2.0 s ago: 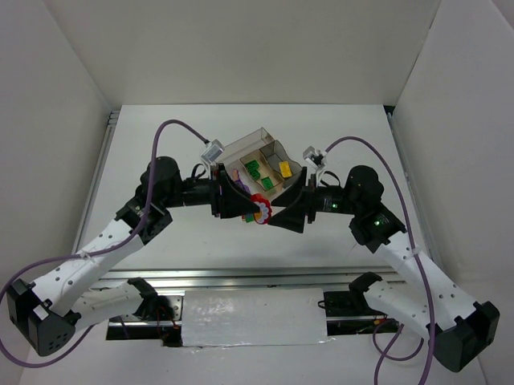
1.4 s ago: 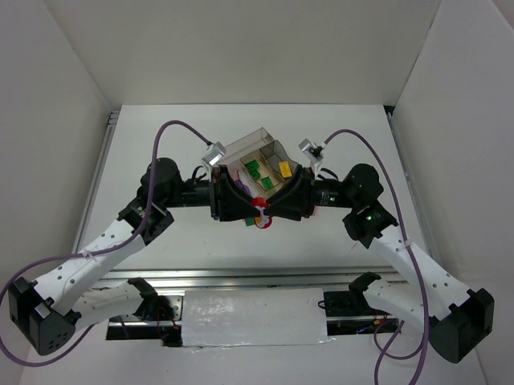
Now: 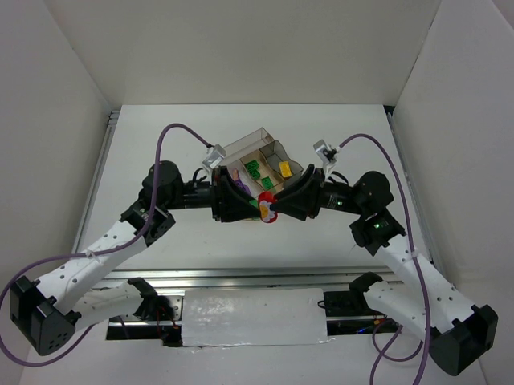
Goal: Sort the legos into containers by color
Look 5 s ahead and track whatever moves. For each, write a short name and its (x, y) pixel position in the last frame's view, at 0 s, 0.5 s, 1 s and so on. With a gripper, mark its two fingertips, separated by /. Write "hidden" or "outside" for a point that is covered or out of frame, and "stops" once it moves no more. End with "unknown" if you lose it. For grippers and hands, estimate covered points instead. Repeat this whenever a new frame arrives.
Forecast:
red flower-print lego: (267, 207) (313, 180) (316, 182) (299, 178) (263, 141) (253, 133) (259, 142) stops
green lego brick: (254, 208) (256, 175) (254, 172) (263, 172) stops
robot's left gripper: (259, 205)/(260, 212) (255, 165)/(264, 167) (246, 162)/(261, 160) (234, 147)/(258, 145) (174, 168)/(203, 164) (163, 195)/(192, 195) (160, 193)/(190, 193) (156, 192)/(186, 191) stops
robot's right gripper: (271, 203)/(272, 197) (316, 176)/(321, 175) (318, 179)/(323, 178) (302, 176)/(307, 176) (265, 138)/(271, 143) (252, 128)/(259, 132) (250, 127)/(271, 138) (301, 188)/(326, 199) (304, 208)/(321, 214) (304, 197)/(313, 200) (255, 134)/(263, 138)

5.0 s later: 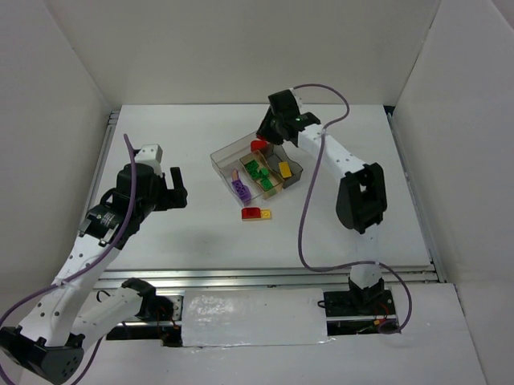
red rectangular lego brick: hidden (245, 141) (232, 161) stops
red rounded lego brick: (251, 213) (251, 213) (251, 213) (251, 213) hidden hidden (247, 229) (255, 224) (265, 232) (263, 235) (259, 232)
long yellow lego plate: (256, 215) (256, 215) (256, 215) (256, 215) (256, 215) (257, 217) hidden (254, 221) (260, 227) (256, 230) (252, 227)
robot's left gripper: (155, 192)/(185, 191) (156, 193)/(186, 191) (155, 193)/(185, 191) (155, 193)/(184, 191) (156, 193)/(185, 191) (157, 193)/(186, 192) (168, 195)/(195, 194) (225, 210)/(234, 202) (249, 217)/(246, 218) (256, 228)/(250, 233) (263, 233)/(259, 237)
robot's right gripper: (257, 134)/(265, 138) (240, 130)/(254, 138) (241, 165)/(261, 167) (242, 217)/(265, 213) (242, 217)/(264, 213) (241, 215)/(259, 212) (239, 232)/(255, 223) (249, 234)/(259, 215) (259, 245)/(263, 220) (258, 249)/(260, 222) (254, 247)/(255, 219)

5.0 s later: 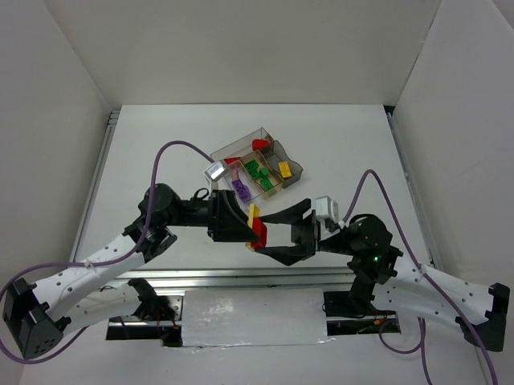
red rounded lego brick: (259, 233) (258, 229) (249, 224) (247, 223) (246, 224) (248, 225) (270, 202) (260, 156) hidden (247, 152) hidden
long yellow lego plate: (252, 227) (252, 221) (242, 217) (239, 216) (238, 218) (238, 220) (224, 215) (198, 197) (196, 196) (215, 187) (258, 165)
robot's left gripper: (263, 233)/(259, 237) (261, 228)/(260, 231) (248, 220)/(250, 227) (247, 220)/(248, 229) (248, 222)/(249, 232) (246, 223)/(247, 232) (231, 214)/(235, 224) (199, 200)/(210, 203) (194, 199)/(206, 202) (202, 196)/(214, 200) (256, 173)/(266, 173)
robot's right gripper: (254, 247)/(255, 219) (250, 245)/(255, 207) (248, 240)/(253, 223) (248, 244)/(249, 232) (245, 238)/(245, 227) (247, 237)/(248, 228) (265, 207)/(269, 201) (255, 163)/(264, 162) (243, 140)/(252, 142) (237, 142)/(260, 147) (324, 147)/(347, 163)

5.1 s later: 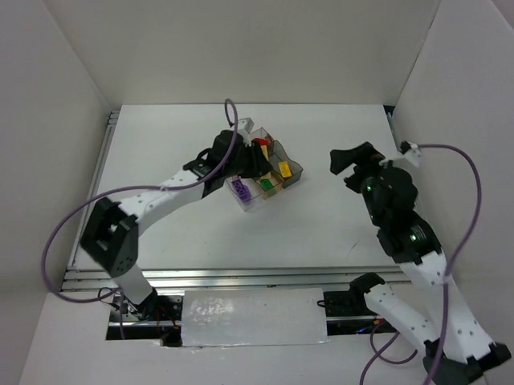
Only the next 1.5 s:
long yellow lego plate: (265, 162) (286, 157) (281, 167) (280, 168)
robot's left gripper: (263, 168)/(272, 167) (278, 159)/(290, 155) (262, 161)/(283, 155) (152, 158)/(184, 147)
robot's right gripper: (332, 151)/(354, 166) (338, 174)/(360, 185) (334, 177)/(357, 186) (352, 184)/(379, 190)

